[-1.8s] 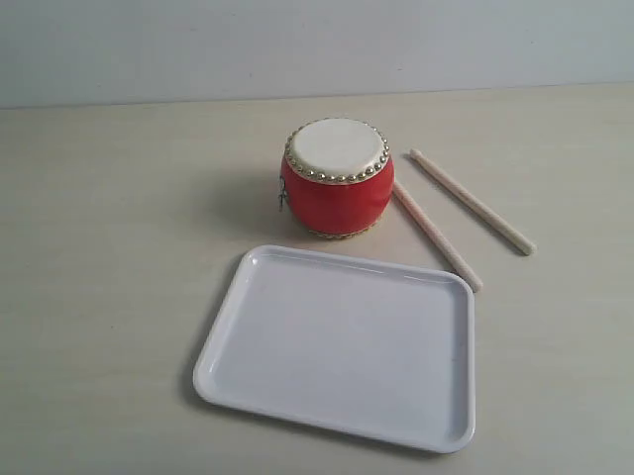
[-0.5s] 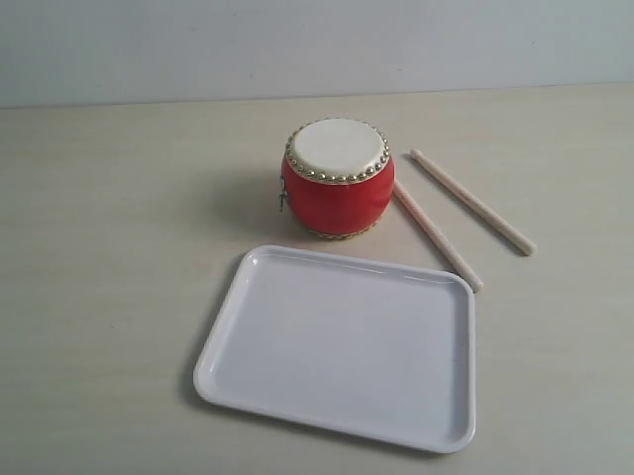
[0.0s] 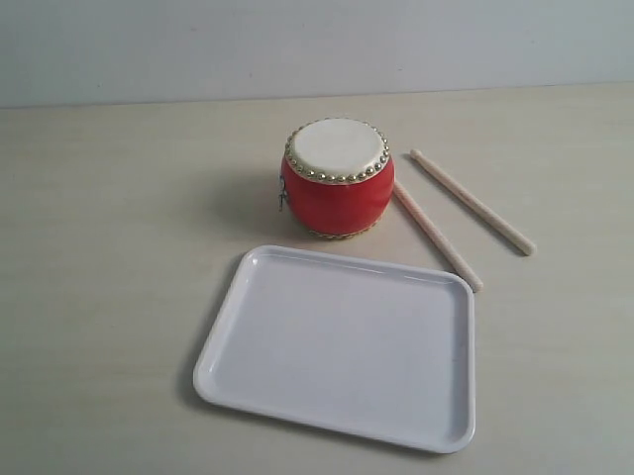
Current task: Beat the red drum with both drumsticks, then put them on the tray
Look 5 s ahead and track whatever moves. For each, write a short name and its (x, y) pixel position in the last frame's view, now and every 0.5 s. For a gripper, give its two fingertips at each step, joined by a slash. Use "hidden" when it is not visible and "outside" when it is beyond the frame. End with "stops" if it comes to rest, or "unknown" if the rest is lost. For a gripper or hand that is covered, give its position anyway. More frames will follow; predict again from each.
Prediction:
wooden drumstick: (434, 232) (434, 232) (434, 232) (434, 232) (434, 232) (434, 232) (434, 232) (435, 236) (442, 218) (476, 151) (490, 91)
robot's right gripper: outside (617, 35)/(617, 34) (484, 204)/(491, 199) (431, 234)/(458, 215) (422, 240)/(450, 223) (420, 249)/(449, 233) (420, 251)/(448, 236) (432, 249)/(444, 243) (441, 240)/(453, 234) (475, 196)/(489, 189) (507, 110)/(524, 102)

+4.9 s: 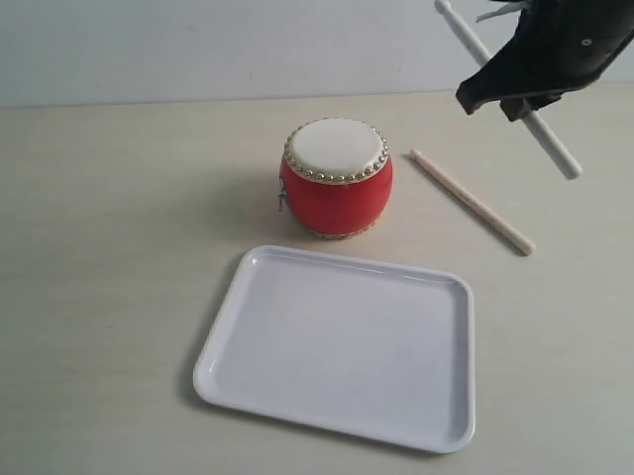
wooden drumstick: (508, 89) (417, 99) (303, 113) (221, 161) (203, 169) (203, 166) (203, 164) (210, 164) (212, 165) (213, 171) (204, 177)
robot's left gripper: outside outside outside outside outside (56, 214)/(57, 214) (141, 241)/(142, 242) (51, 178)/(51, 178) (1, 190)/(2, 190) (27, 181)/(28, 181) (140, 246)/(141, 246)
robot's right gripper: (508, 115)/(524, 107) (430, 146)/(445, 140) (295, 143)/(308, 135) (223, 234)/(233, 222) (218, 226)/(229, 214) (220, 226)/(230, 213) (220, 225)/(231, 212) (228, 222)/(238, 210) (228, 222)/(239, 210) (228, 222)/(239, 210) (216, 229)/(228, 220)

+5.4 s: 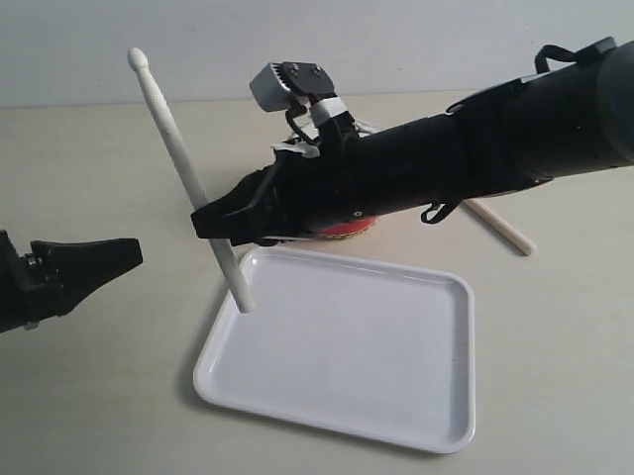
wooden drumstick: (190, 180) (181, 158) (178, 159) (175, 160) (174, 159) (174, 156) (175, 154) (175, 152) (140, 141) (119, 132) (116, 127)
robot's left gripper: (140, 246)/(141, 247) (132, 235)/(157, 234) (153, 231)/(182, 237) (201, 235)/(229, 238) (208, 223)/(236, 228) (218, 220)/(230, 221) (219, 220)/(227, 221) (218, 219)/(226, 219) (178, 205)/(185, 204) (163, 193)/(171, 193) (165, 194)/(172, 194)
robot's right gripper: (195, 225)/(207, 219) (181, 195)/(194, 193) (172, 195)/(185, 194) (172, 195)/(184, 194) (172, 195)/(184, 194) (172, 195)/(184, 194) (171, 197)/(184, 195) (166, 191)/(207, 188) (213, 12)/(262, 15) (500, 123)/(537, 95) (515, 217)/(537, 192)

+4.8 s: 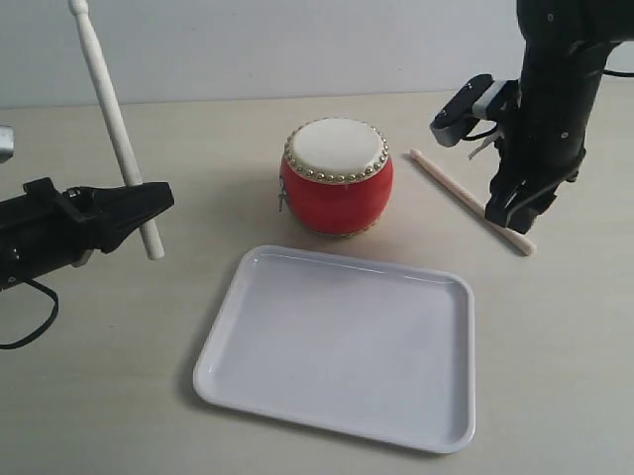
wooden drumstick: (116, 127) (117, 127) (118, 128) (120, 130) (119, 130) (121, 134) hidden hidden (89, 130) (141, 123) (144, 122)
wooden drumstick: (473, 202) (473, 202) (473, 202) (473, 202) (473, 202) (490, 177) (508, 162) (526, 151) (474, 155) (433, 124) (450, 148)
robot's left gripper: (163, 191)/(171, 192) (164, 194)/(172, 195) (164, 194)/(172, 195) (164, 196)/(172, 197) (163, 196)/(172, 197) (163, 198)/(171, 199) (161, 209)/(171, 210) outside (40, 176)/(51, 188) (101, 167)/(111, 179) (104, 168)/(113, 179)
robot's right gripper: (516, 230)/(538, 201) (495, 202)/(517, 179) (491, 243)/(512, 221) (484, 231)/(506, 211) (480, 239)/(502, 221) (500, 219)/(511, 213) (584, 196)/(599, 188) (546, 195)/(560, 187) (499, 192)/(511, 183) (456, 152)/(468, 144) (476, 176)/(488, 167)

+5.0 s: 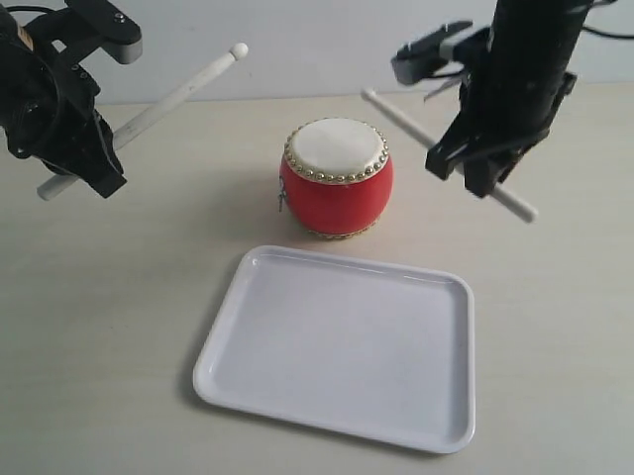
wooden drumstick: (143, 121) (166, 137) (183, 159) (193, 145) (191, 95) (198, 110) (206, 125) (198, 83) (204, 79) (215, 138) (200, 125)
wooden drumstick: (449, 154) (473, 67) (483, 66) (467, 99) (426, 155) (441, 123) (456, 90) (448, 175) (471, 125) (506, 75) (498, 134)
robot's left gripper: (103, 166)/(113, 178) (135, 167)/(142, 179) (178, 170)/(185, 182) (152, 159)/(158, 172) (131, 144)/(138, 158) (149, 138)/(155, 152) (160, 195)/(161, 209) (136, 113)/(141, 129) (140, 111)/(146, 127) (166, 196)/(169, 209) (173, 172)/(182, 182)
robot's right gripper: (475, 191)/(487, 182) (499, 117)/(513, 107) (520, 111)/(533, 100) (504, 119)/(518, 108) (473, 235)/(484, 224) (506, 115)/(520, 103) (506, 120)/(520, 107) (475, 212)/(486, 200) (503, 189)/(515, 177) (539, 112)/(554, 98) (523, 189)/(537, 177)

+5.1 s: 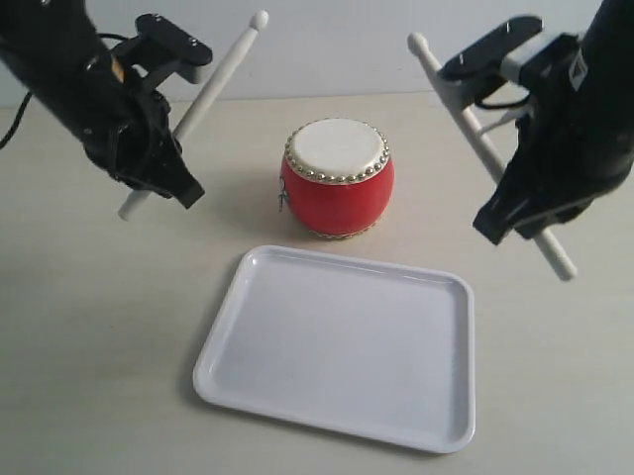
wooden drumstick: (194, 115) (104, 119) (57, 117) (52, 113) (53, 114) (54, 115) (47, 125) (61, 159) (98, 184) (113, 190) (119, 187)
wooden drumstick: (492, 156) (433, 264) (386, 307) (363, 314) (357, 324) (357, 322) (351, 341) (353, 343) (350, 347) stops
robot's left gripper: (165, 183)/(176, 193) (133, 209)/(148, 216) (100, 191)/(117, 196) (98, 181)/(115, 187) (99, 183)/(116, 189) (99, 184)/(116, 190) (98, 184)/(115, 190) (129, 237)/(143, 243) (179, 262)/(190, 268) (205, 268)/(215, 276) (209, 266)/(219, 275)
robot's right gripper: (517, 226)/(531, 214) (476, 346)/(485, 333) (415, 347)/(423, 334) (399, 362)/(406, 348) (395, 364)/(402, 350) (394, 364)/(403, 350) (387, 365)/(402, 342) (253, 215)/(276, 194) (200, 211)/(239, 171) (131, 226)/(176, 176) (121, 235)/(164, 185)

